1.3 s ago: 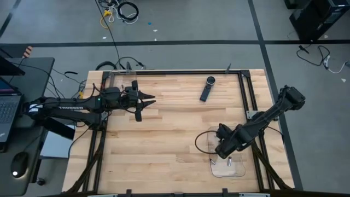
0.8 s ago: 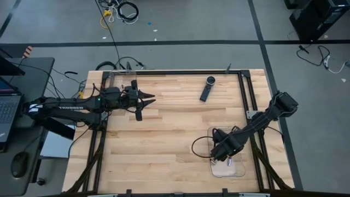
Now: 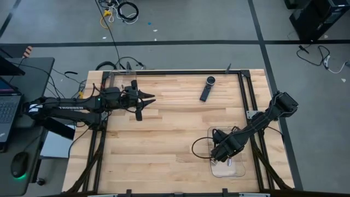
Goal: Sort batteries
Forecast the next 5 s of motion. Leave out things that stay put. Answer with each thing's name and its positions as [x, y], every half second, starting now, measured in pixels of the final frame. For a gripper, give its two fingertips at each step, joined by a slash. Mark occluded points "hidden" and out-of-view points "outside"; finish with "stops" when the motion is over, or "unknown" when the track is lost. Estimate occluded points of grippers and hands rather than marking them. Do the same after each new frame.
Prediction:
robot's left gripper: [155, 96]/[155, 99] [155, 96]/[155, 99] [156, 102]/[156, 106] [155, 113]/[155, 116] [154, 121]/[153, 125] [154, 112]/[153, 116] [149, 107]/[149, 111] [135, 104]/[135, 108] [135, 107]/[135, 110] [124, 105]/[124, 108] [135, 114]/[135, 117]
robot's right gripper: [227, 145]/[228, 144] [227, 145]/[228, 144] [222, 145]/[223, 143] [216, 141]/[217, 140] [208, 141]/[208, 141] [187, 128]/[187, 128] [195, 120]/[195, 120] [214, 110]/[214, 110] [224, 106]/[224, 106] [228, 107]/[228, 107] [226, 113]/[226, 113]

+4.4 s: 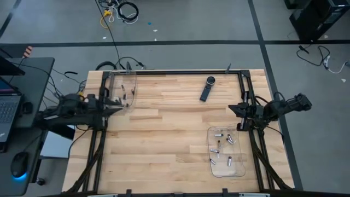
robot's left gripper: [122, 104]/[122, 108] [134, 113]/[133, 116] [137, 115]/[137, 118] stops
robot's right gripper: [228, 106]/[228, 106] [226, 112]/[226, 112] [222, 111]/[222, 111] stops

